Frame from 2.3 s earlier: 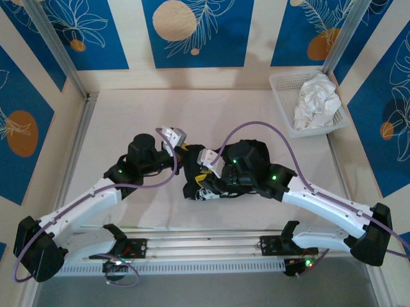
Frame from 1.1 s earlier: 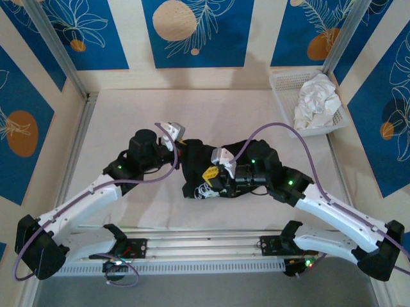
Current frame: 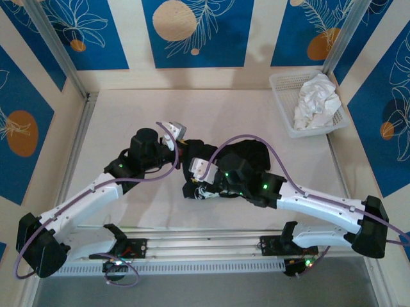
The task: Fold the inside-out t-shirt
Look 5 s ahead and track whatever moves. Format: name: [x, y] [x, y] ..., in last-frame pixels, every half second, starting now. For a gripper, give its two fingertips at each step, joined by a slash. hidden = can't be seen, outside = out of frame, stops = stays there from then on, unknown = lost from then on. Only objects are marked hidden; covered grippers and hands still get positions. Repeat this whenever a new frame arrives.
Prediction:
black printed t-shirt: [222, 169] [222, 169] [222, 169] [222, 169] [221, 169] [219, 168] [219, 168] [222, 170] [227, 175] [226, 177] [223, 173]
robot's left gripper: [193, 145]/[193, 145] [193, 145]/[193, 145] [193, 145]/[193, 145] [193, 145]/[193, 145] [193, 145]/[193, 145] [187, 138]/[187, 138] [189, 141]/[189, 141] [195, 152]/[195, 153] [219, 190]/[224, 198] [185, 158]/[198, 159] [209, 172]/[212, 173]
robot's right gripper: [193, 174]/[196, 166] [195, 174]/[198, 165] [191, 175]/[193, 167] [189, 171]/[191, 163] [193, 165]/[193, 165] [216, 151]/[216, 151] [235, 146]/[235, 146] [237, 155]/[245, 154] [239, 148]/[248, 149] [218, 155]/[232, 153] [232, 155]/[233, 155]

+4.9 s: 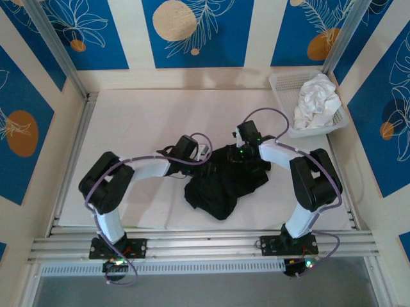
black printed t-shirt: [225, 179] [215, 148] [212, 161] [207, 160] [206, 160] [207, 161] [209, 162] [211, 164] [210, 162] [209, 155] [209, 153]
robot's left gripper: [204, 171]/[213, 172] [203, 134]/[203, 134] [185, 164]/[198, 172] [170, 158]/[185, 160] [185, 157]/[186, 157] [186, 135]/[186, 136] [186, 135]/[186, 135] [187, 133]/[187, 133] [185, 131]/[185, 131] [173, 119]/[173, 119] [170, 110]/[170, 110]
robot's right gripper: [230, 157]/[233, 157] [232, 117]/[233, 117] [243, 151]/[252, 151] [207, 163]/[219, 159] [234, 159]/[234, 159] [247, 136]/[247, 136] [245, 148]/[252, 147] [224, 165]/[237, 160] [228, 160]/[229, 160] [239, 136]/[240, 136] [236, 130]/[236, 130]

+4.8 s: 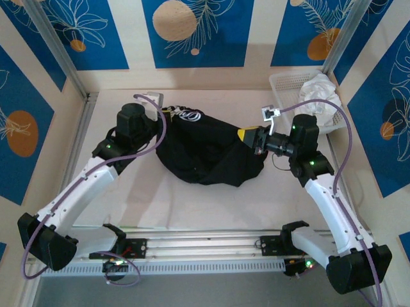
black printed t-shirt: [208, 150] [211, 159] [211, 160] [215, 158] [215, 160] [212, 163] [210, 166] [207, 167] stops
robot's left gripper: [168, 112]/[168, 112] [170, 125]/[177, 126] [180, 173]/[194, 176] [194, 166]/[194, 166] [166, 128]/[166, 128] [172, 161]/[172, 161] [169, 165]/[169, 165] [163, 164]/[163, 164] [154, 166]/[164, 168] [179, 153]/[198, 164] [198, 150]/[214, 162]
robot's right gripper: [239, 131]/[239, 131] [229, 136]/[229, 136] [231, 138]/[231, 138] [240, 136]/[240, 136] [249, 134]/[249, 134] [233, 165]/[239, 163] [209, 169]/[219, 160] [210, 164]/[210, 163] [211, 140]/[212, 140] [210, 142]/[210, 142] [214, 141]/[214, 141]

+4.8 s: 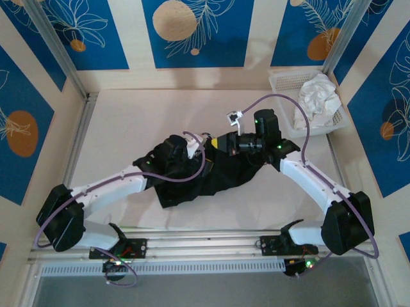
robot's left gripper: [193, 150]/[210, 162] [199, 151]/[215, 164] [201, 149]/[212, 157] [213, 153]/[213, 153] [208, 148]/[208, 148] [206, 149]/[207, 149] [206, 149]/[207, 149] [204, 146]/[204, 146] [194, 146]/[201, 146] [187, 152]/[201, 159] [179, 147]/[187, 149]
robot's right gripper: [212, 142]/[213, 141] [215, 141]/[215, 141] [215, 142]/[215, 142] [224, 142]/[224, 142] [217, 162]/[223, 158] [207, 167]/[209, 165] [206, 161]/[207, 161] [206, 161]/[206, 160] [208, 155]/[208, 154] [205, 142]/[206, 142] [211, 135]/[211, 135]

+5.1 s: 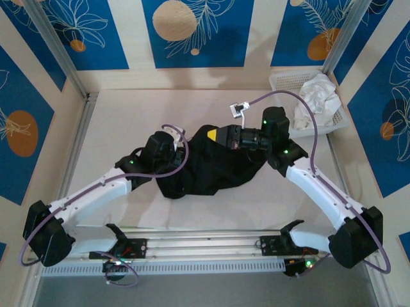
robot's left gripper: [177, 146]/[186, 150] [192, 147]/[203, 154] [209, 146]/[209, 147] [204, 143]/[204, 143] [200, 143]/[200, 143] [181, 131]/[181, 131] [184, 132]/[184, 132] [185, 134]/[185, 134] [186, 134]/[186, 134] [182, 136]/[182, 136] [180, 135]/[181, 135]
robot's right gripper: [209, 134]/[209, 134] [203, 134]/[203, 134] [202, 133]/[203, 133] [215, 146]/[221, 146] [216, 147]/[216, 147] [223, 151]/[223, 151] [218, 160]/[224, 156] [209, 148]/[215, 142] [205, 149]/[207, 147] [220, 147]/[221, 147] [217, 174]/[219, 172]

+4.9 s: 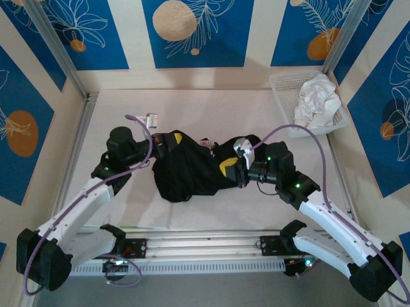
robot's left gripper: [180, 135]/[180, 135] [183, 134]/[183, 134] [183, 135]/[183, 135] [171, 140]/[175, 141] [185, 148]/[192, 153] [196, 147]/[196, 148] [202, 138]/[202, 138] [203, 135]/[203, 135] [187, 130]/[189, 131] [181, 144]/[191, 149] [199, 155]/[200, 156]
robot's right gripper: [220, 167]/[221, 166] [208, 162]/[215, 151] [204, 149]/[205, 148] [202, 146]/[202, 145] [203, 142]/[203, 142] [204, 142]/[204, 142] [210, 138]/[216, 135] [198, 164]/[206, 155] [202, 154]/[202, 154] [206, 148]/[206, 147] [212, 147]/[213, 147]

